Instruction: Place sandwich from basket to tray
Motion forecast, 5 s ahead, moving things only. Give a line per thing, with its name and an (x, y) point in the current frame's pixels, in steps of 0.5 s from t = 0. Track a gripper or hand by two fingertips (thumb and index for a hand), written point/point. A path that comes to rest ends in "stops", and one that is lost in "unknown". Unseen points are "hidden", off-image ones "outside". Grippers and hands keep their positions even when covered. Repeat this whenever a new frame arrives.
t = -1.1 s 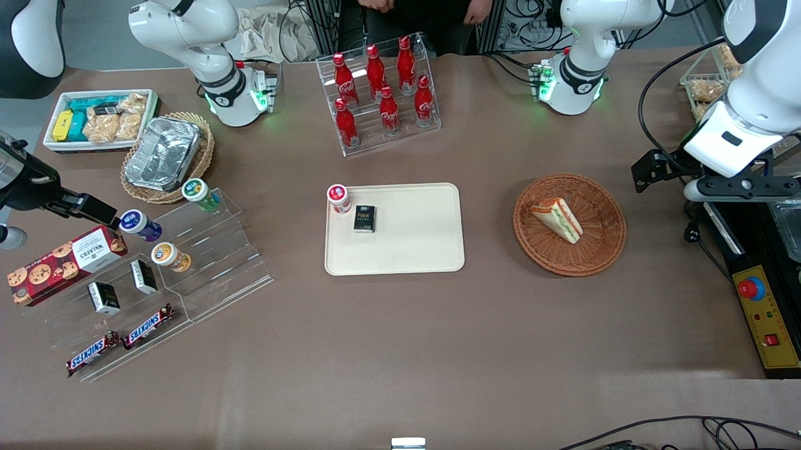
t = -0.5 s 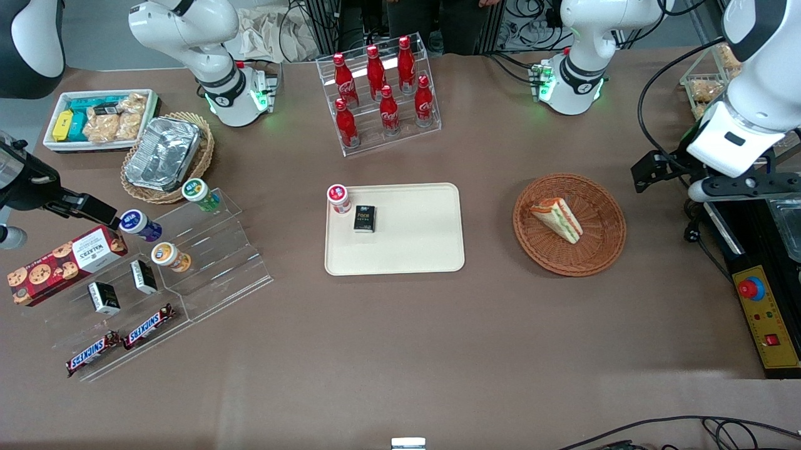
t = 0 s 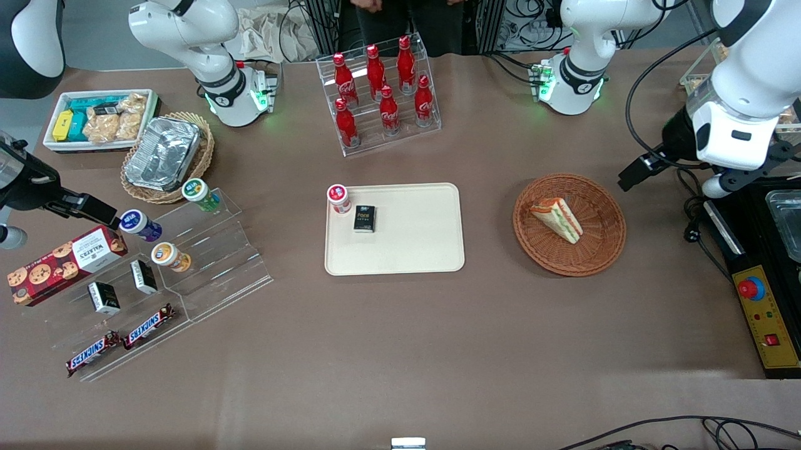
wrapped triangular sandwich: (557, 219) (557, 219) (557, 219) (557, 219) (557, 219) (558, 219) (565, 216) (577, 202) (555, 193) (502, 187) (475, 209)
human hand on the left: (379, 5)/(376, 11) (334, 7)/(332, 15) (338, 11)/(336, 20) outside outside (409, 1)/(404, 6) outside outside (382, 24)/(380, 35) outside outside
human hand on the right: (447, 1)/(451, 6) outside (446, 1)/(449, 5) (432, 3)/(437, 8) (452, 5)/(457, 11) (477, 4)/(481, 9) (435, 2)/(440, 5) (436, 6)/(440, 12) (494, 16)/(497, 25) outside outside
gripper: (624, 188)/(661, 165) (607, 190)/(631, 157) (584, 203)/(603, 169) (563, 215)/(579, 185) (554, 217)/(571, 190) (549, 218)/(563, 199) (556, 219)/(563, 210) (572, 189)/(579, 183) (545, 177)/(553, 173) (490, 164)/(498, 162) (465, 191)/(473, 189)

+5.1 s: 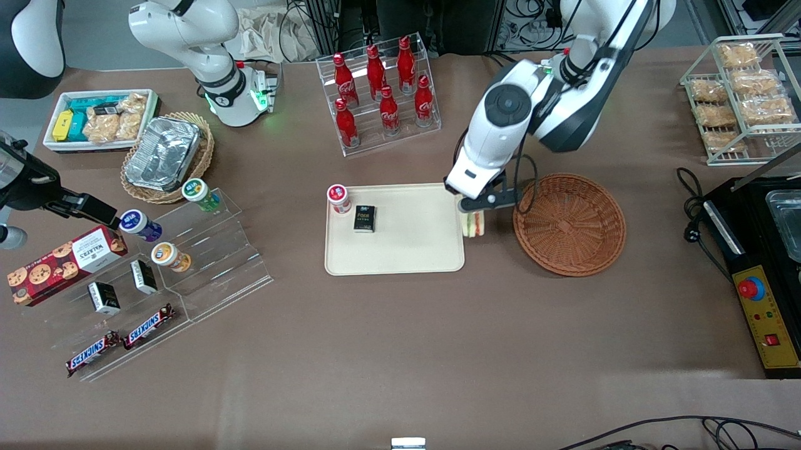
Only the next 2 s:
wrapped triangular sandwich: (472, 212) (454, 218) (449, 221) stops
gripper: (463, 195)/(471, 193) (446, 202)/(454, 202) (443, 209)/(450, 209) (439, 210)/(456, 210) (439, 216)/(474, 213)

